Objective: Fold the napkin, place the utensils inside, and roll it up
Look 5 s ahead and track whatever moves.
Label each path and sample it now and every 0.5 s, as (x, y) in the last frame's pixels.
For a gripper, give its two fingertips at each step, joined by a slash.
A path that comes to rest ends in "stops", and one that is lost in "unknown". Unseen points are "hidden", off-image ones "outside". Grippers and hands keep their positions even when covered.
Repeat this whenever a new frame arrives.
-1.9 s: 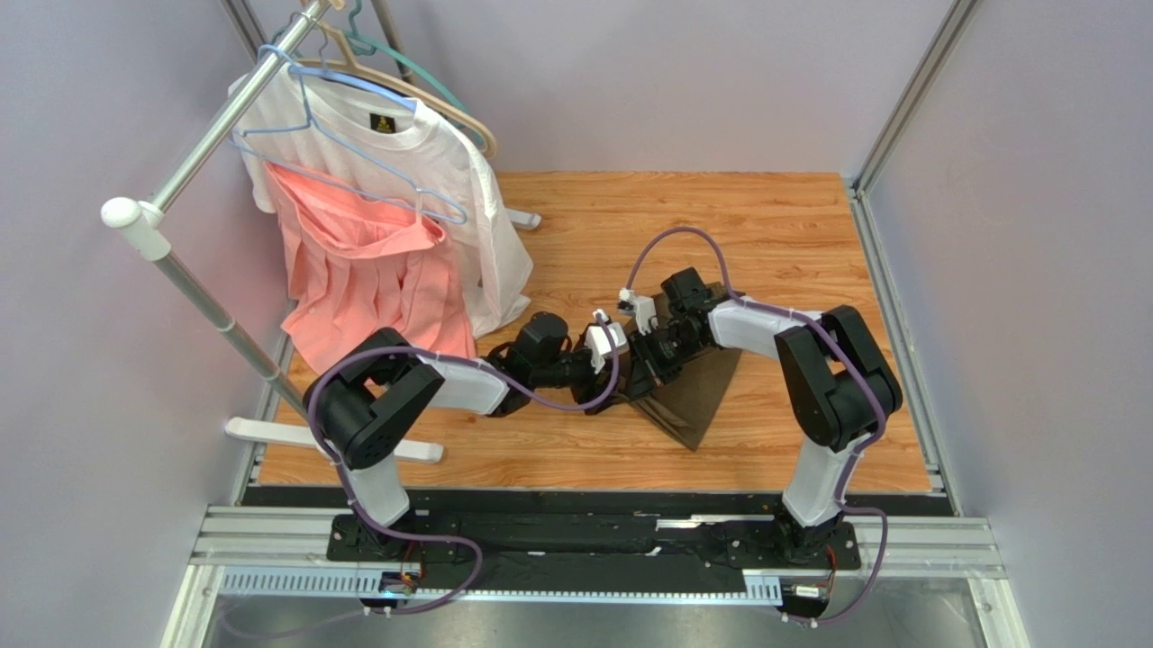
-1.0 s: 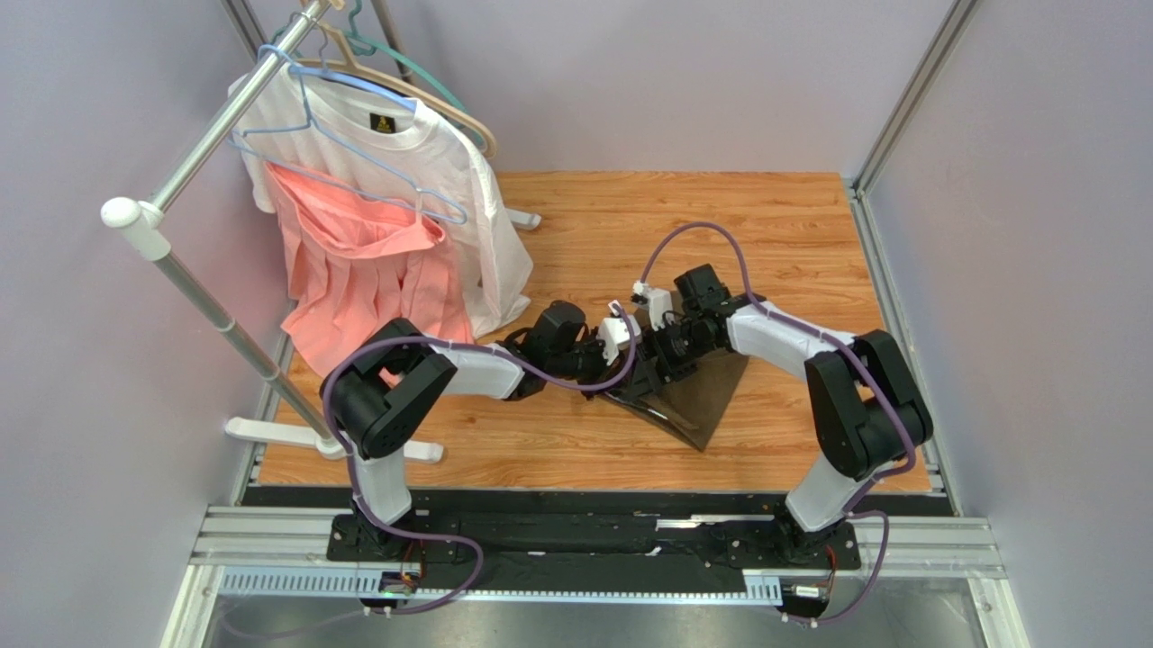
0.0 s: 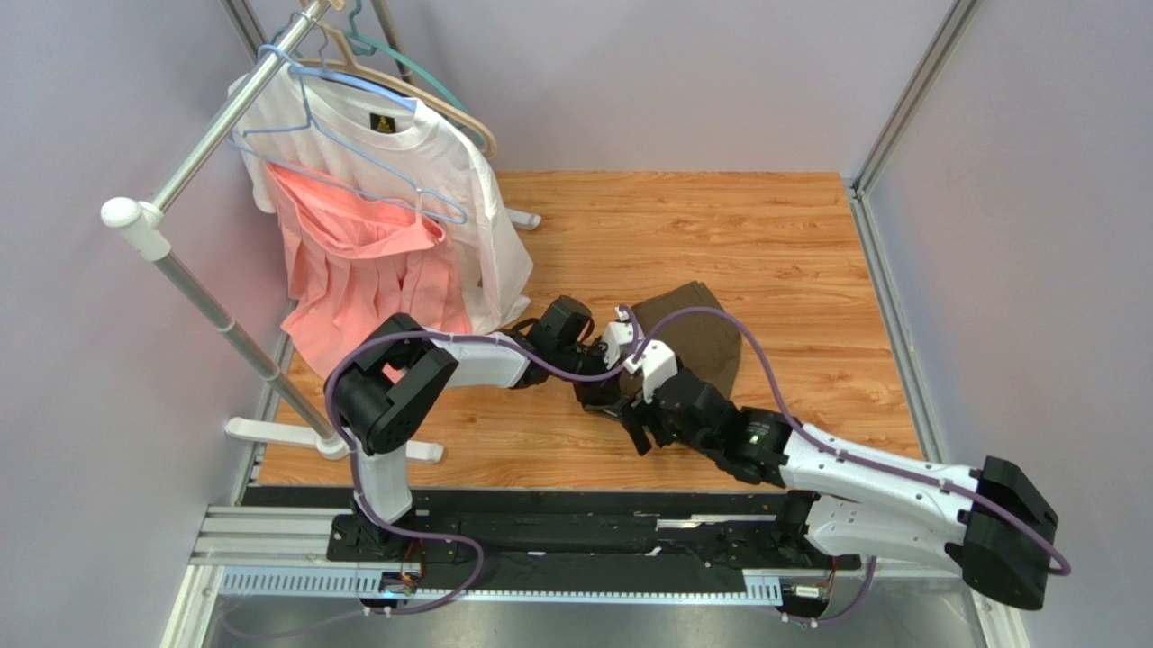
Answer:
brown cloth napkin: (676, 360) (661, 362) (641, 365) (637, 365) (634, 367) (624, 377) (613, 393) (624, 391) (635, 388) stops
robot's left gripper: (623, 404)/(623, 404) (607, 412)/(607, 412) (583, 415)/(583, 415) (581, 415)/(581, 415) (577, 411)/(581, 416) (548, 388)/(571, 406) (517, 375)/(547, 390) (547, 380)/(569, 404) (580, 393)/(594, 421) (582, 399)/(596, 428) (592, 416)/(592, 416)
robot's right gripper: (624, 423)/(656, 396) (603, 443)/(631, 409) (606, 451)/(630, 418) (601, 442)/(616, 419) (604, 433)/(605, 432) (585, 438)/(585, 438) (590, 436)/(590, 436) (599, 435)/(599, 435) (606, 430)/(606, 430) stops

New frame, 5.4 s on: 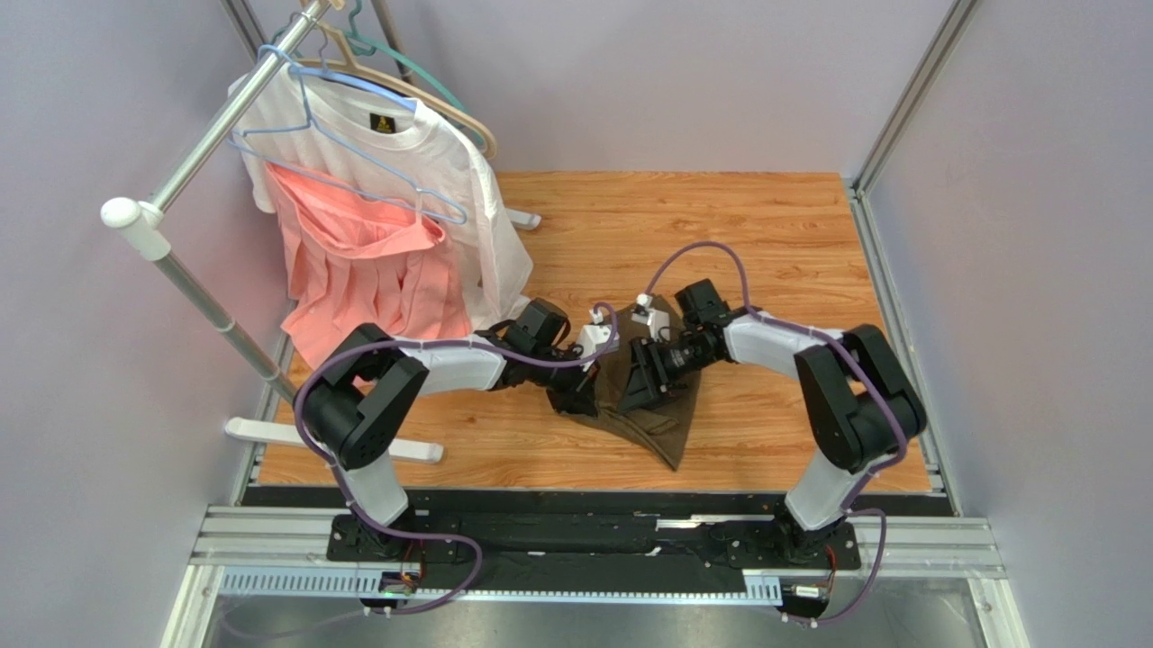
robot's left gripper: (598, 414)/(598, 414) (597, 414)/(597, 414) (590, 415)/(590, 415) (588, 420)/(588, 420) (589, 418)/(591, 419) (581, 411)/(591, 418) (574, 405)/(589, 411) (558, 379)/(585, 389) (571, 346)/(595, 365) (548, 347)/(573, 366) (541, 362)/(561, 376)
robot's right gripper: (619, 410)/(634, 409) (635, 409)/(660, 396) (610, 430)/(635, 403) (607, 442)/(626, 416) (619, 435)/(620, 433) (603, 439)/(603, 439) (591, 437)/(591, 437) (579, 423)/(580, 423) (595, 430)/(595, 430) stops

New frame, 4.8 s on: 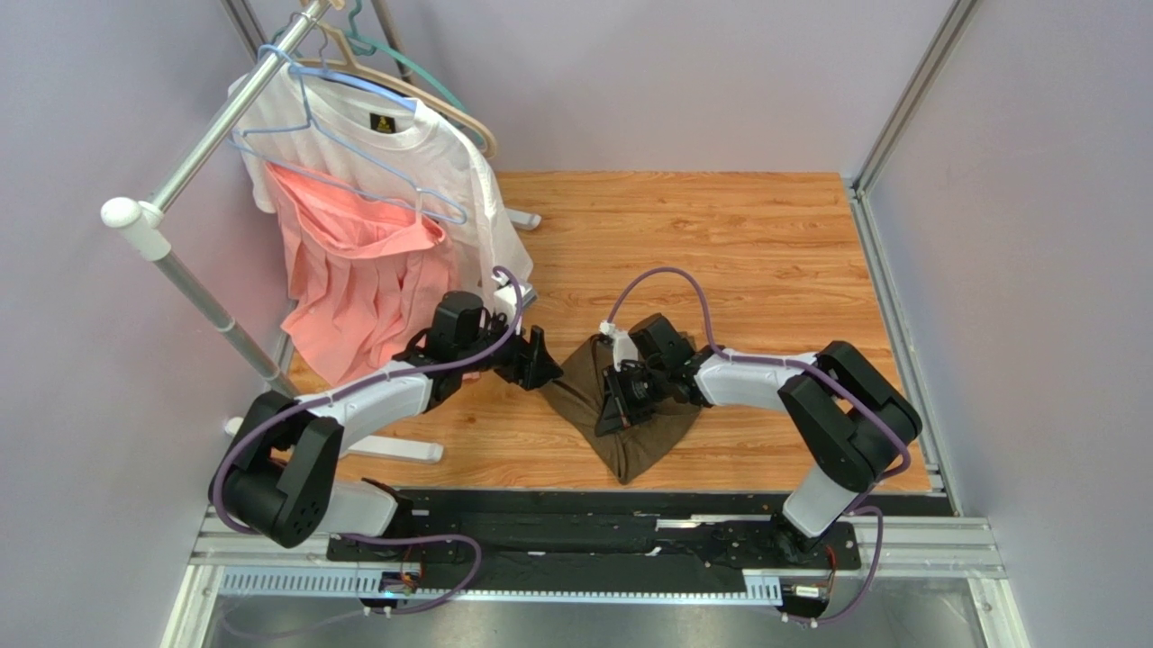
robot's left gripper: (540, 357)/(562, 371) (535, 370)/(551, 380) (562, 388)/(574, 396) (551, 376)/(565, 386) (552, 402)/(567, 410) (566, 385)/(580, 392) (572, 387)/(585, 393) stops
robot's right gripper: (600, 432)/(600, 432) (601, 432)/(601, 432) (601, 432)/(601, 432) (601, 432)/(602, 432) (602, 432)/(602, 432) (602, 432)/(602, 432) (605, 433)/(617, 431) (631, 442)/(660, 435) (631, 445)/(667, 426) (619, 444)/(651, 418) (629, 443)/(635, 438)

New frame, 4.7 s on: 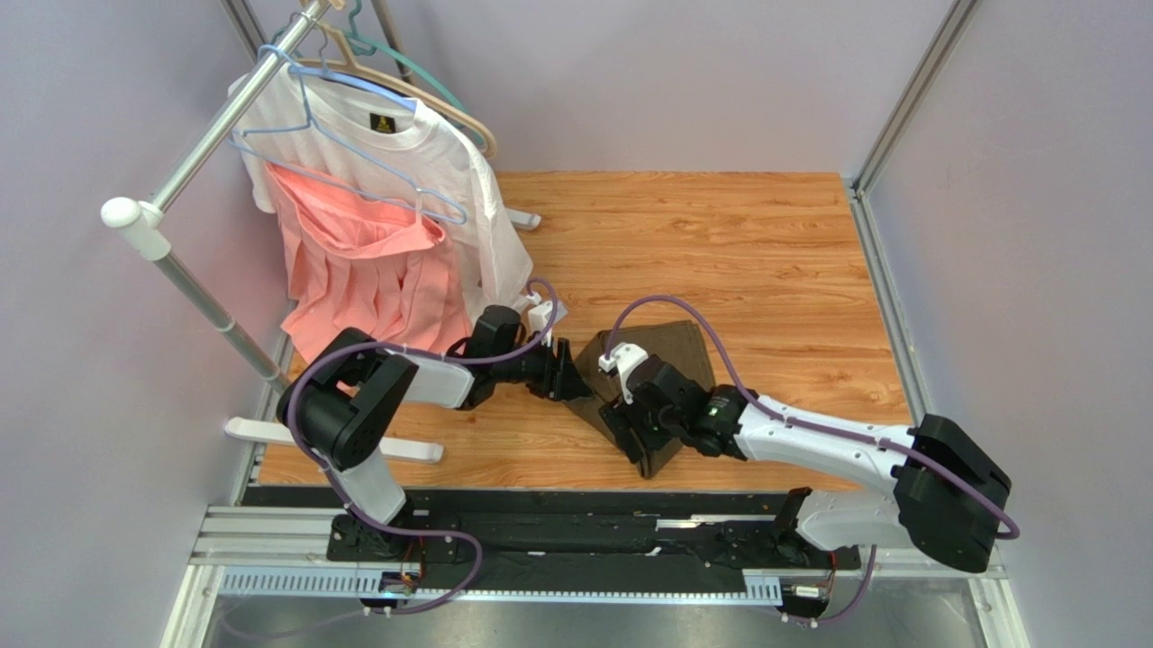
brown cloth napkin: (645, 387) (645, 388) (646, 389) (647, 388) (648, 387) (650, 387) (650, 387) (650, 389) (642, 400) (648, 406) (662, 406)
robot's left gripper: (581, 387)/(593, 392) (581, 388)/(593, 392) (581, 389)/(593, 393) (584, 388)/(596, 391) (583, 388)/(595, 391) (584, 390)/(597, 392) (584, 391)/(597, 393) (579, 387)/(595, 391) (533, 377)/(561, 379) (540, 369)/(565, 386) (589, 381)/(601, 411)
robot's right gripper: (620, 444)/(648, 419) (631, 443)/(631, 442) (629, 456)/(629, 456) (631, 453)/(641, 450) (597, 432)/(624, 408) (589, 440)/(611, 410) (596, 433)/(615, 411) (600, 422)/(600, 421) (595, 430)/(596, 430) (605, 439)/(606, 438) (609, 437)/(610, 437)

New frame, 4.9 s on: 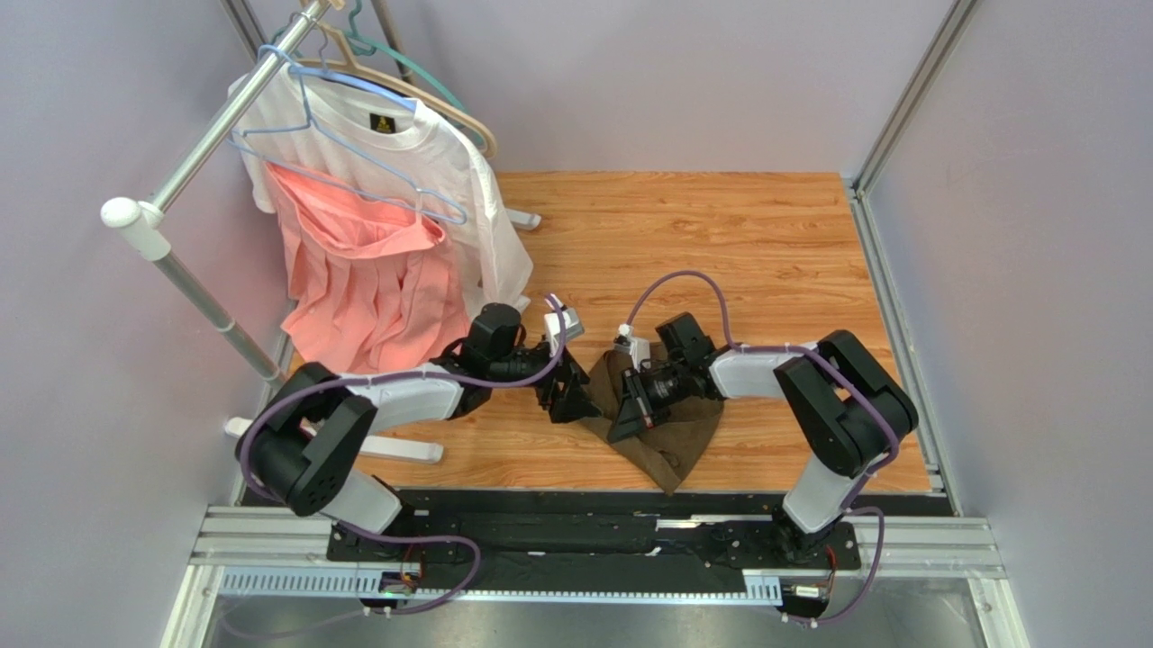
robot's left gripper: (589, 381)/(601, 411) (605, 400)/(612, 429) (608, 404)/(616, 431) (615, 410)/(620, 423) (623, 415)/(626, 424) (630, 437)/(630, 442) (629, 440)/(629, 442) (613, 440)/(614, 441) (604, 441)/(605, 442) stops
robot's right gripper: (609, 437)/(610, 437) (617, 426)/(617, 426) (621, 421)/(621, 421) (626, 419)/(626, 419) (627, 413)/(632, 419) (673, 372)/(692, 383) (659, 374)/(687, 363) (629, 439)/(654, 414) (630, 456)/(650, 431) (630, 462)/(651, 436) (633, 462)/(643, 451)

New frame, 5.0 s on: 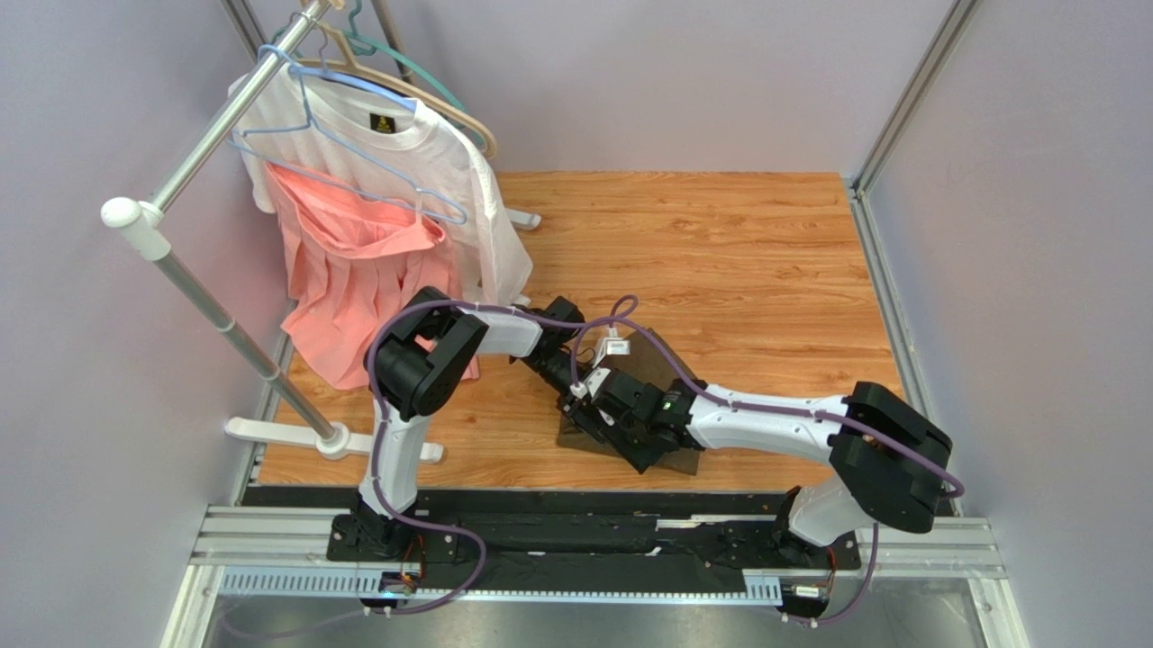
robot's left gripper: (603, 442)/(604, 442) (596, 429)/(599, 431) (579, 397)/(586, 403) (564, 387)/(576, 395) (551, 397)/(570, 403) (561, 401)/(574, 405) (572, 408)/(573, 408) stops
robot's right gripper: (633, 462)/(643, 451) (628, 459)/(629, 459) (622, 463)/(622, 463) (625, 459)/(625, 459) (623, 455)/(623, 455) (621, 451)/(621, 451) (619, 449)/(619, 449) (612, 434)/(629, 437) (634, 422)/(659, 412) (637, 464)/(658, 453) (647, 474)/(659, 468)

